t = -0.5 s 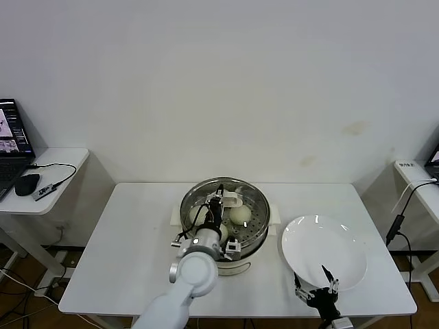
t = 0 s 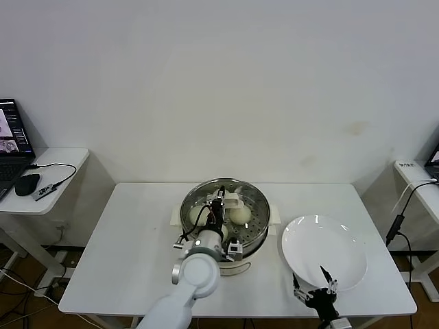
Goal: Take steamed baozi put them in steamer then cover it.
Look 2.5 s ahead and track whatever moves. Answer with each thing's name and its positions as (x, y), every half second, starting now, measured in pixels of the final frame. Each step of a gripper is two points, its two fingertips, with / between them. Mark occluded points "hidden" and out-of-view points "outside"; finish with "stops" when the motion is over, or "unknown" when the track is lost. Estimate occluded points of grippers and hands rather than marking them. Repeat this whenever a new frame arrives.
robot's left gripper: (225, 186)/(225, 188) (221, 181)/(223, 193) (214, 186)/(221, 207) (163, 213)/(192, 230) (127, 262)/(160, 264) (121, 284)/(153, 282)
robot's right gripper: (320, 266)/(294, 272) (318, 266)/(292, 273) (317, 268)/(291, 275) (313, 267)/(287, 275) (317, 273)/(290, 282) (318, 280)/(291, 290)

